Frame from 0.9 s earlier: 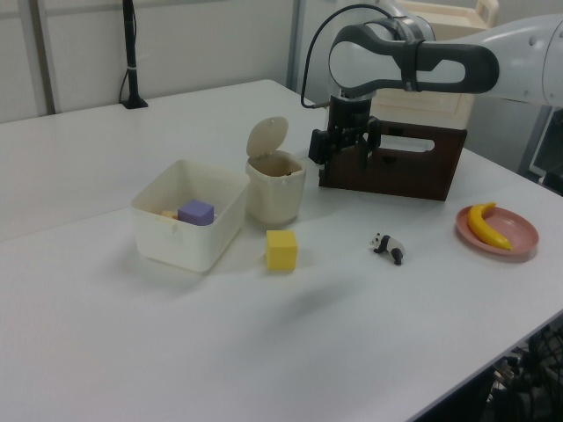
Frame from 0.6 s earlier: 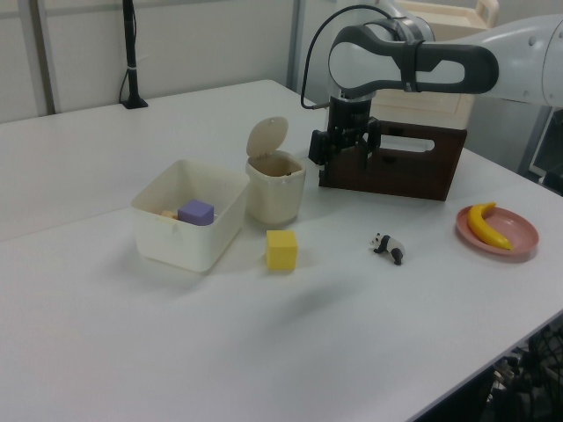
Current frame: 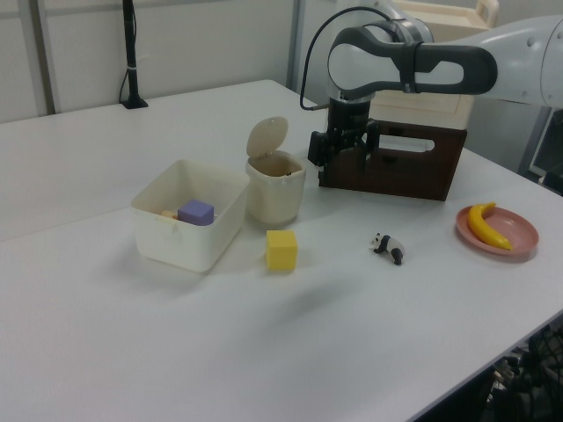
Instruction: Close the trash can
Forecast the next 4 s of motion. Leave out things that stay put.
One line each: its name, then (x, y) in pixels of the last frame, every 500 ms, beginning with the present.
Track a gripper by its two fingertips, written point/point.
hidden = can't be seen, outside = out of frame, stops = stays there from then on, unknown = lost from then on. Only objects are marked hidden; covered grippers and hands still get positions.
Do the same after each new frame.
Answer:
cream trash can lid: (267, 137) (267, 137) (267, 137) (267, 137) (268, 137) (269, 138) (273, 147) (275, 161) (275, 164)
gripper: (358, 169)/(324, 179) (318, 158)/(309, 159) (284, 128)/(284, 128) (278, 100)/(277, 100) (276, 105)/(275, 105) (275, 112)/(275, 112) (284, 137)/(284, 137) (284, 163)/(283, 163) (281, 164)/(281, 165)

